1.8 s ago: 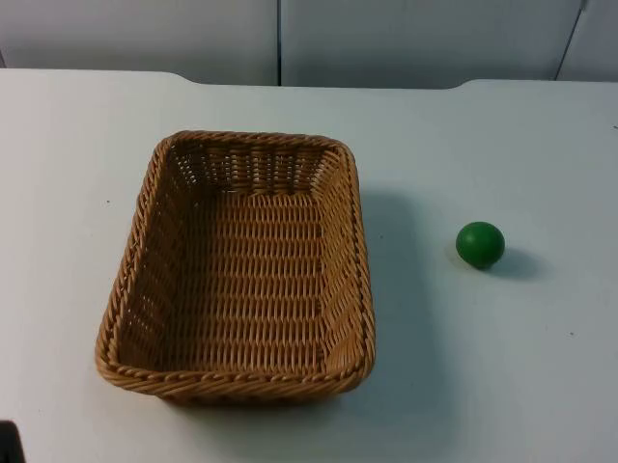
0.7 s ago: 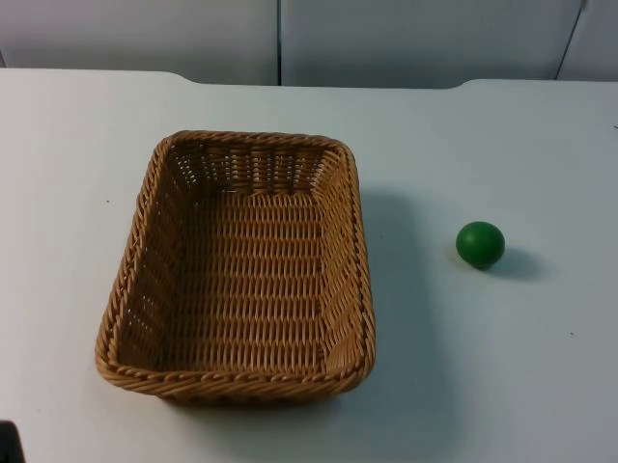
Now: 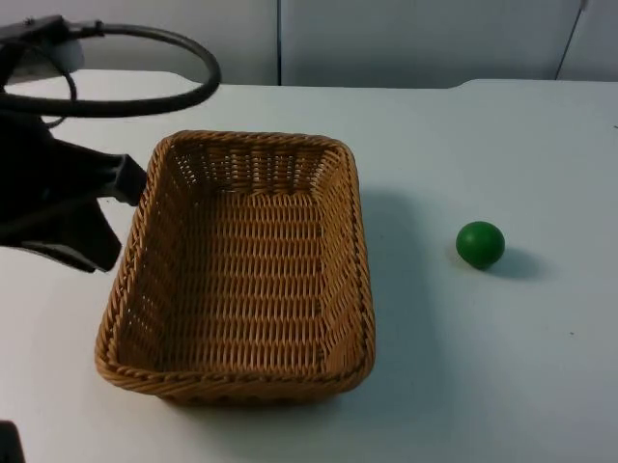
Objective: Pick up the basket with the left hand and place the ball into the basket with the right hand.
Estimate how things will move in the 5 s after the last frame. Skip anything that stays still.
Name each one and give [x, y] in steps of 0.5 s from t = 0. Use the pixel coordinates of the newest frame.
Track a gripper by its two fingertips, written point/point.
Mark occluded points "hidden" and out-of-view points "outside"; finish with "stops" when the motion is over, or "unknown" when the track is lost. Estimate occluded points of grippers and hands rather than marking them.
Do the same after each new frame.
brown wicker basket: [238, 267] [238, 267] [238, 267] [189, 254] [205, 228] [213, 204] [226, 227] [229, 233] stops
robot's left gripper: [101, 258]/[122, 258] [115, 217]/[179, 217] [116, 262]/[176, 265] [113, 261]/[126, 258] [128, 225]/[140, 221] [133, 185]/[145, 179] [142, 249]/[153, 242] stops

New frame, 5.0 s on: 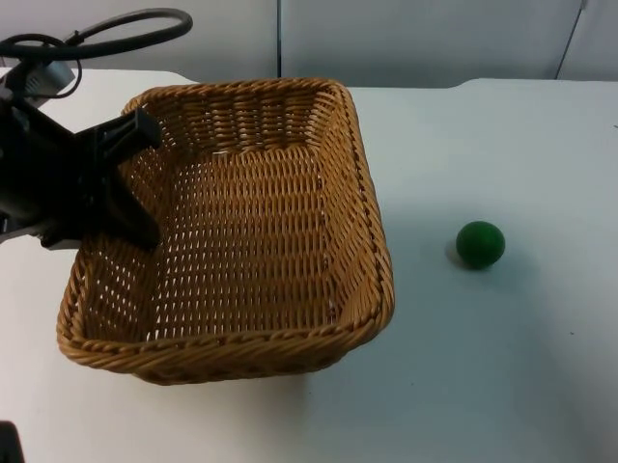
brown wicker basket: [229, 233] [229, 233] [227, 236] [226, 238] [225, 240] [225, 241] [225, 241] [223, 245] [224, 246] [227, 247] [231, 247]
green ball: [480, 244] [480, 244] [480, 244] [480, 244] [480, 238] [477, 209] [475, 179] hidden hidden hidden [276, 198]
robot's left gripper: [143, 246]/[154, 239] [143, 246]/[154, 239] [142, 246]/[154, 239] [140, 249]/[151, 243] [139, 249]/[151, 243] [139, 249]/[151, 243] [140, 250]/[151, 243] [140, 249]/[151, 244] [143, 252]/[154, 248] [148, 251]/[160, 247] [158, 248]/[169, 243]
robot's right gripper: outside outside [505, 207]/[562, 213] [460, 207]/[514, 207] [454, 237]/[507, 236] [455, 254]/[500, 252] [452, 193]/[489, 190] outside [241, 53]/[270, 44] [279, 199]/[295, 176] [248, 226]/[263, 200]

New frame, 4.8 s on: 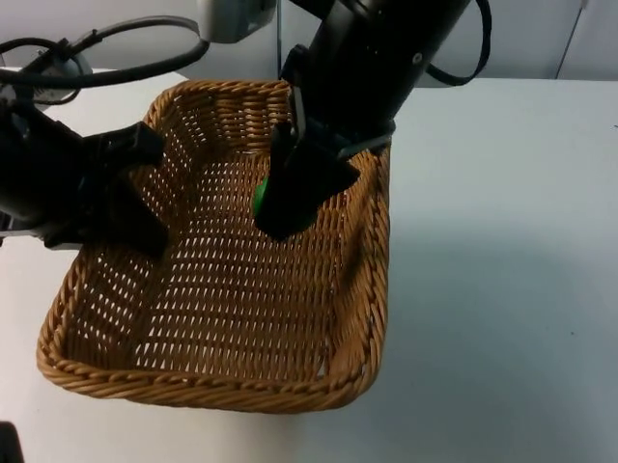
brown wicker basket: [229, 248] [234, 247] [238, 247] [238, 248] [237, 247] [231, 233] [231, 243] [236, 263] stops
green ball: [285, 203] [263, 192] [229, 193] [198, 204] [198, 203] [188, 194] [188, 210] [202, 231] [239, 238] [292, 243] [314, 245]
robot's left gripper: [151, 249]/[162, 244] [160, 249]/[171, 243] [162, 250]/[173, 244] [162, 250]/[173, 244] [163, 250]/[173, 244] [152, 238]/[163, 233] [163, 233]/[173, 228] [166, 273]/[176, 268] [151, 268]/[211, 244] [120, 206]/[174, 194] outside
robot's right gripper: [267, 224]/[281, 198] [234, 214]/[251, 188] [225, 204]/[249, 172] [242, 212]/[257, 193] [359, 37]/[359, 37] outside stops

